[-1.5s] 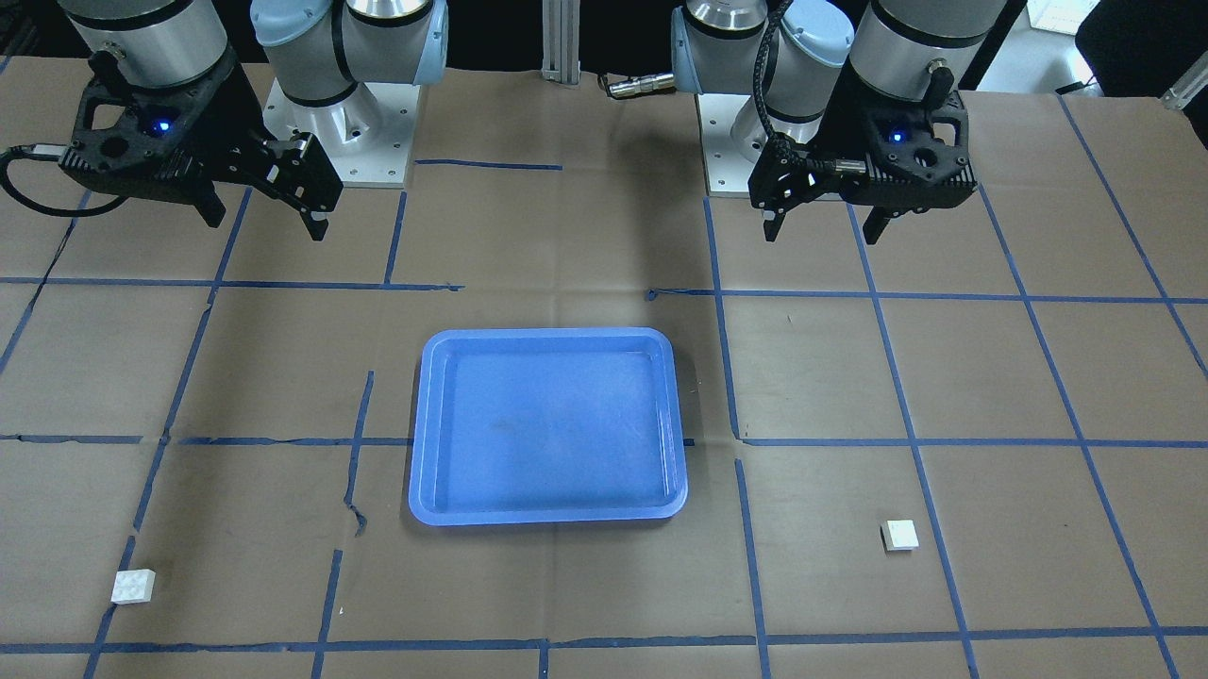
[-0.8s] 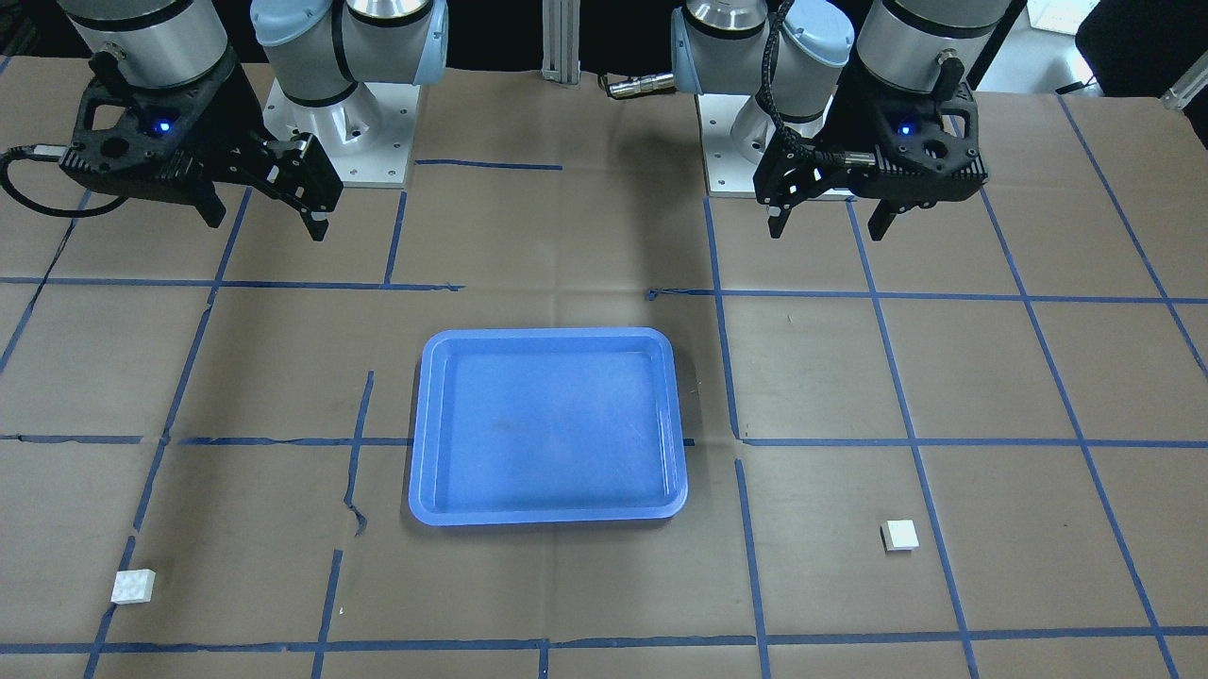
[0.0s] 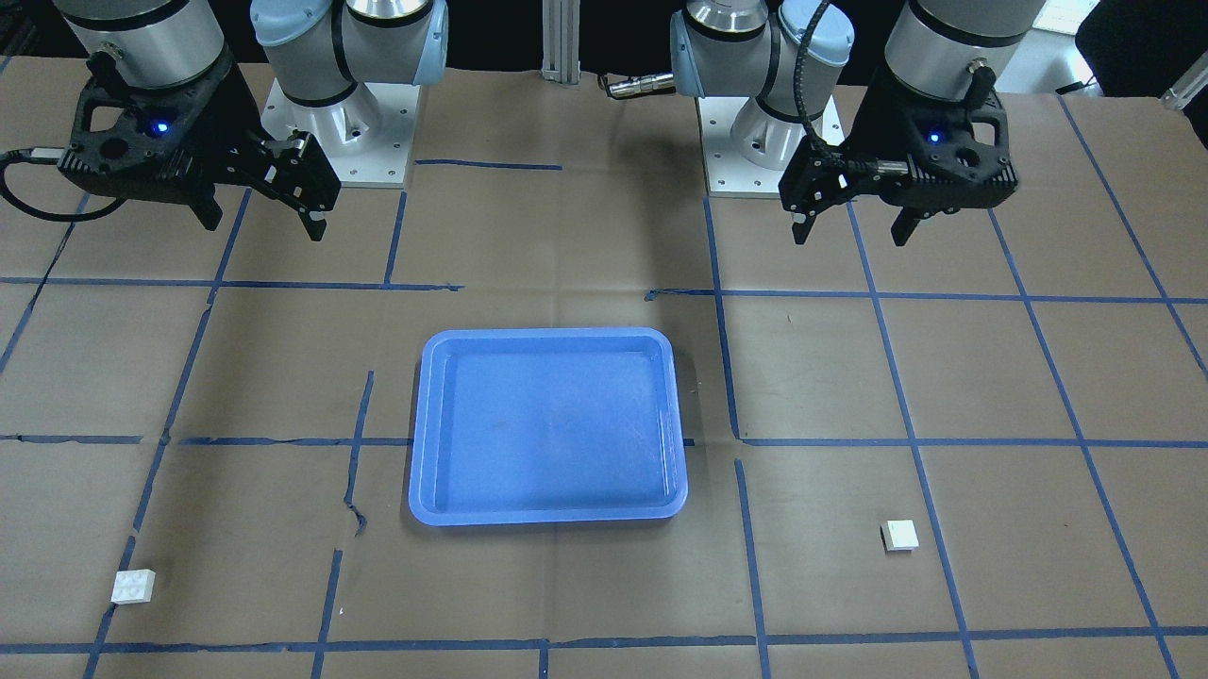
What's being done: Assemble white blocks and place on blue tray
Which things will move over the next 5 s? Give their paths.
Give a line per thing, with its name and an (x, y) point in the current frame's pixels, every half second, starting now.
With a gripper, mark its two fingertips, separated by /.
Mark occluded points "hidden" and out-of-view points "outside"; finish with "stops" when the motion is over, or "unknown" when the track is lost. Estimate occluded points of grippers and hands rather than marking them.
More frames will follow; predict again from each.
white block: (900, 536) (900, 536) (900, 536) (900, 536) (900, 536) (900, 536) hidden hidden hidden hidden (566, 407)
robot's left gripper: (891, 242)/(801, 239) (947, 356)/(864, 357) (943, 509)/(868, 512) (930, 549)/(861, 551) (916, 547)/(857, 544) (908, 544)/(871, 541) (901, 534)/(874, 530) (801, 525)/(776, 510) (667, 484)/(651, 462) (587, 440)/(583, 416) (563, 421)/(562, 398)
robot's right gripper: (318, 235)/(222, 225) (317, 225)/(216, 233) (290, 227)/(190, 261) (202, 265)/(121, 331) (84, 337)/(25, 426) outside outside (56, 570)/(29, 663) (109, 567)/(86, 653) (134, 554)/(115, 636) (136, 549)/(118, 630)

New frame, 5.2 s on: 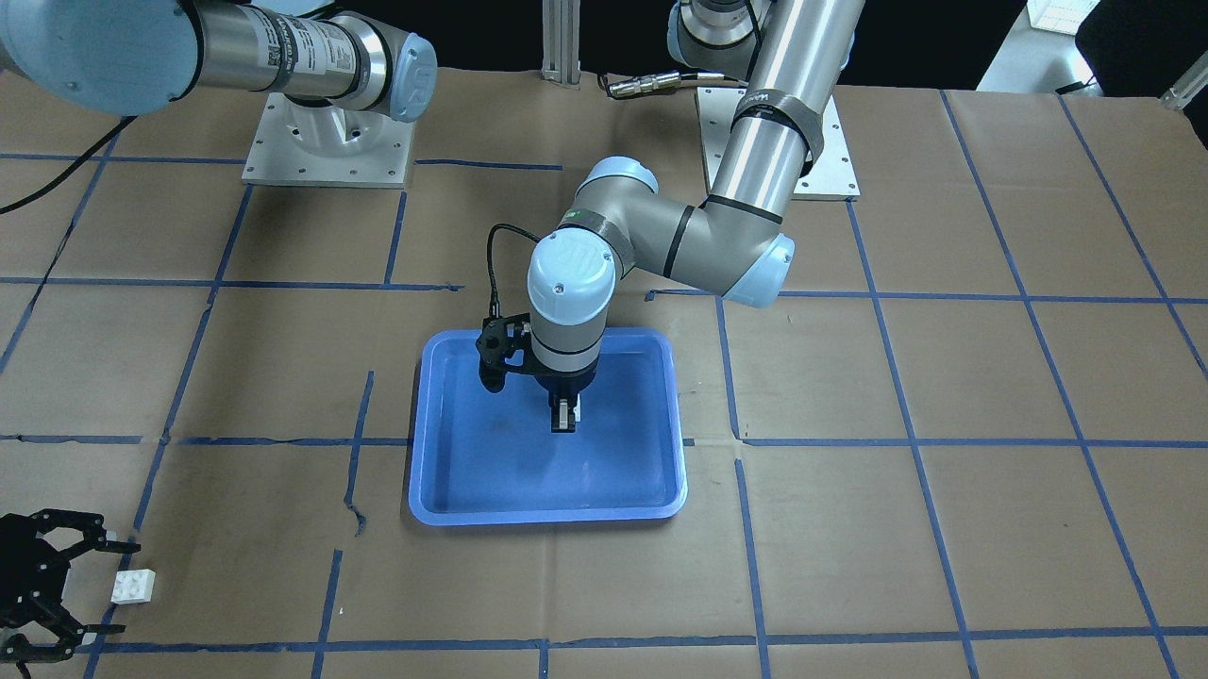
white block: (132, 587) (126, 589) (119, 591) (134, 572) (196, 509) (268, 459) (364, 441) (461, 423) (507, 413) (529, 412) (535, 416)
robot's left gripper: (560, 420)/(560, 393) (562, 426)/(563, 367) (587, 336)/(582, 270) (697, 243)/(651, 183) (862, 248)/(767, 225) (894, 235)/(798, 235) (876, 227)/(784, 227) (883, 222)/(790, 223) stops
robot's right gripper: (136, 552)/(119, 628) (138, 572)/(129, 612) (133, 579)/(126, 611) (119, 571)/(110, 604) (164, 517)/(157, 550) (271, 434)/(266, 465) (380, 413)/(376, 441) (474, 410)/(468, 435) (520, 399)/(515, 423) (536, 400)/(532, 424) (540, 406)/(536, 429)

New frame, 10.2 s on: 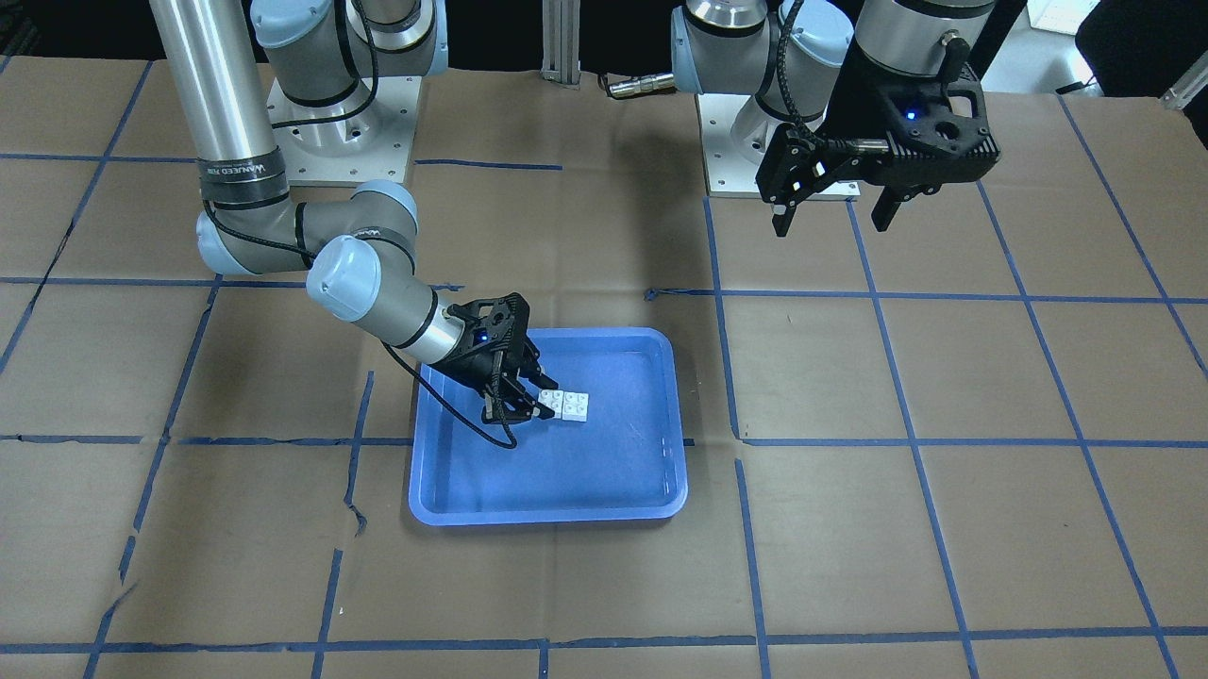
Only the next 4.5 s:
robot's right gripper: (554, 389)/(551, 415) (554, 387)/(550, 417) (546, 381)/(531, 439) (504, 364)/(478, 431) (421, 327)/(370, 392) (362, 309)/(277, 346) (307, 260)/(206, 271) (284, 213)/(182, 215) (305, 211)/(207, 203) (313, 215)/(216, 206)

